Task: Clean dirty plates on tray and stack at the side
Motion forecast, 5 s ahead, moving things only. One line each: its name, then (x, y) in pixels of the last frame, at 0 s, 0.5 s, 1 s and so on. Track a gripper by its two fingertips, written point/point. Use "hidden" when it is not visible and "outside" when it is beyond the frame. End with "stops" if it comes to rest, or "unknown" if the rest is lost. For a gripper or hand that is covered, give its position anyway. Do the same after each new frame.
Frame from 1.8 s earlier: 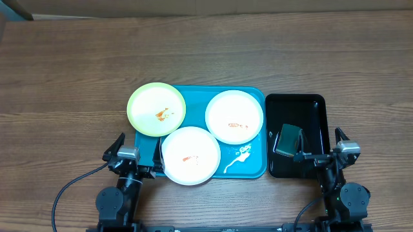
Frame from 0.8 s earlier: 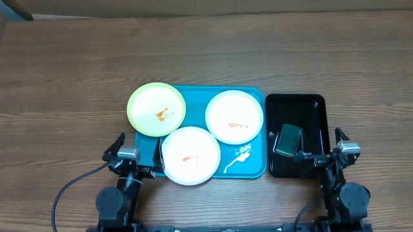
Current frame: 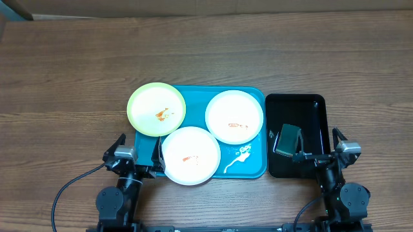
robot's left gripper: (125, 135)/(158, 138) (124, 145)/(157, 146) (126, 145)/(159, 142) (141, 150)/(167, 146) (151, 158)/(167, 153) (160, 161)/(162, 161) (161, 159)/(161, 159) stops
robot's right gripper: (299, 133)/(332, 130) (298, 134)/(331, 134) (289, 130)/(322, 132) (282, 126)/(313, 129) (282, 127)/(312, 129) (281, 127)/(312, 129) (283, 125)/(310, 127) (281, 135)/(300, 139) (280, 138)/(297, 144) (280, 137)/(297, 143) (281, 140)/(294, 144)

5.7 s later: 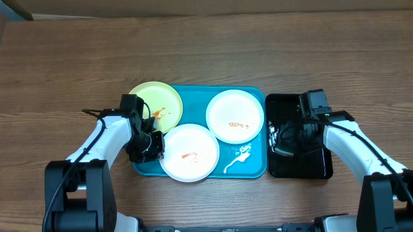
pinkish-white plate: (189, 153) (189, 152) (189, 152) (189, 151) (189, 151) (189, 151) (189, 149) (189, 147) (189, 147) (186, 143) (184, 136)
green and yellow sponge: (287, 140) (290, 129) (294, 117) (250, 122) (196, 149) (187, 154) (190, 153) (189, 141) (219, 121) (268, 107) (289, 111)
robot's left gripper: (161, 157)/(162, 157) (161, 157)/(162, 157) (162, 156)/(162, 156) (162, 156)/(162, 156) (162, 156)/(162, 156) (162, 156)/(162, 156) (162, 156)/(162, 156) (162, 155)/(162, 155) (162, 156)/(162, 156) (158, 147)/(158, 147) (150, 143)/(150, 143)
robot's right gripper: (288, 143)/(292, 144) (290, 142)/(290, 142) (295, 118)/(295, 118) (250, 129)/(250, 129) (200, 153)/(200, 153) (192, 157)/(192, 157) (195, 155)/(195, 155) (204, 141)/(204, 141) (226, 119)/(226, 119) (277, 105)/(277, 105) (302, 114)/(302, 114)

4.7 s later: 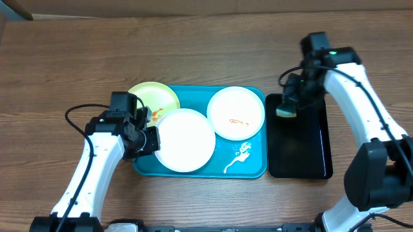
pinkish-white plate: (185, 140) (183, 134) (181, 128) (182, 123) (185, 118) (183, 116) (172, 117) (130, 106) (111, 113) (97, 123) (87, 131)
green and yellow sponge: (288, 104) (290, 115) (293, 126) (296, 133) (296, 135) (296, 131) (301, 120) (306, 118) (307, 118) stops
robot's left gripper: (154, 147)/(154, 147) (149, 138)/(149, 138) (147, 130)/(148, 130) (152, 121)/(152, 121) (152, 118)/(152, 118) (157, 120)/(157, 120) (151, 122)/(151, 122) (110, 124)/(110, 124) (59, 142)/(59, 142) (66, 156)/(68, 150) (69, 147)/(76, 130)
robot's right gripper: (293, 105)/(293, 105) (298, 122)/(298, 122) (295, 135)/(295, 135) (300, 124)/(300, 124) (298, 141)/(298, 141) (299, 132)/(299, 132) (303, 122)/(303, 122) (310, 119)/(310, 119) (310, 121)/(310, 121) stops

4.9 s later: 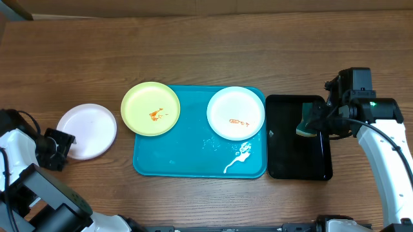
yellow-green plate: (150, 109) (150, 109) (150, 109) (152, 110) (162, 117) (172, 125) (181, 132) (182, 133) (184, 134) stops
green and yellow sponge: (308, 121) (308, 121) (308, 122) (304, 122) (277, 121) (250, 120) (224, 120) (208, 128) (193, 137) (181, 143) (192, 134)
robot's left gripper: (67, 158)/(74, 142) (95, 106)/(111, 96) (101, 100)/(119, 95) (120, 110)/(128, 108) (131, 116)/(131, 116) (148, 127)/(148, 127) (153, 133)/(153, 133) (158, 135)/(158, 135) stops
robot's right gripper: (310, 123)/(310, 123) (310, 124)/(310, 124) (310, 125)/(310, 125) (310, 125)/(311, 125) (310, 125)/(311, 125) (295, 120)/(295, 120) (221, 127)/(221, 127) (195, 141)/(195, 141) (190, 143)/(190, 143) (186, 146)/(186, 146) (204, 132)/(204, 132)

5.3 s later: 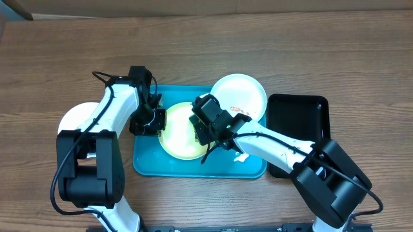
yellow-green plate: (187, 131) (187, 134) (187, 135) (187, 135) (187, 135) (184, 131) (165, 111) (171, 104) (173, 97) stops
green and yellow sponge: (199, 128) (197, 124) (200, 117) (199, 119) (198, 119) (241, 112) (297, 117) (292, 132) (288, 133) (292, 136) (295, 138)
robot's left gripper: (159, 135)/(159, 135) (159, 136)/(159, 136) (159, 136)/(159, 136) (159, 136)/(159, 136) (158, 135)/(159, 135) (156, 134)/(156, 134) (139, 111)/(139, 111) (147, 100)/(147, 100) (153, 93)/(153, 94) stops
robot's right gripper: (206, 129)/(206, 129) (195, 114)/(195, 114) (206, 111)/(206, 111) (203, 123)/(203, 123) (199, 131)/(199, 131) (241, 108)/(241, 108) (299, 119)/(299, 119) (294, 134)/(294, 134) (290, 136)/(290, 136) (296, 121)/(296, 121) (299, 141)/(299, 141)

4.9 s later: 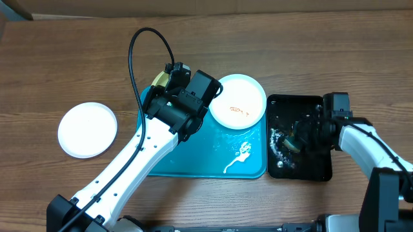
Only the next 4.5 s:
yellow-green plate: (172, 95) (164, 97) (143, 102) (107, 107) (90, 124) (87, 129) stops
white plate: (237, 101) (237, 101) (237, 101) (237, 101) (237, 101) (237, 101) (237, 101) (237, 101) (235, 103) (228, 123)
green and yellow sponge: (295, 139) (296, 130) stops
robot's left gripper: (151, 93)/(151, 93) (148, 96)/(148, 96) (113, 110)/(113, 110) (78, 123)/(78, 123) (61, 141)/(64, 138) (74, 131)/(85, 118) (165, 79)/(185, 81) (197, 85)/(217, 93) (203, 102)/(210, 105) (201, 116)/(201, 116)
robot's right gripper: (299, 140)/(299, 140) (299, 137)/(299, 137) (301, 128)/(301, 128) stops

